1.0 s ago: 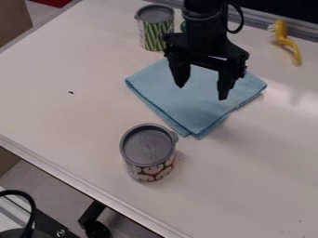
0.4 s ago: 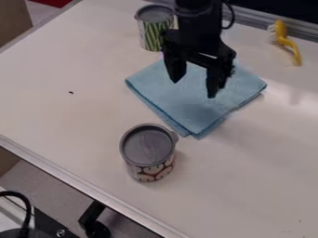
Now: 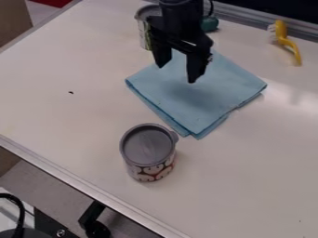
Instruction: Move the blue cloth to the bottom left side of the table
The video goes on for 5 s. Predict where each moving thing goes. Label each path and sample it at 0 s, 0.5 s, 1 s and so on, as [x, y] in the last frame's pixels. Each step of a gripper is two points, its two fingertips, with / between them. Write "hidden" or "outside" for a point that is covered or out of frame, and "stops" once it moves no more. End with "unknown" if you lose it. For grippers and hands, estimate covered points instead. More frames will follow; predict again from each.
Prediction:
blue cloth: [198, 90] [198, 90] [197, 90] [197, 90] [194, 90] [185, 89] [170, 85] [143, 87] [121, 89] [100, 92] [83, 101]
black robot gripper: [160, 68]/[191, 83] [169, 77]/[190, 88] [178, 86]/[190, 92] [184, 93]/[188, 95] [184, 90]/[184, 93] [177, 89]/[176, 92] [161, 85]/[162, 88] [133, 87]/[134, 91] [110, 87]/[111, 91] [88, 91]/[90, 95] [72, 99]/[73, 103]

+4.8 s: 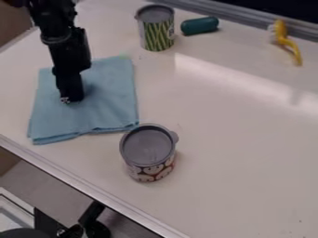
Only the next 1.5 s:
black robot gripper: [73, 98]/[74, 102] [74, 96]/[75, 100] [87, 78]/[88, 82] [97, 63]/[99, 67]

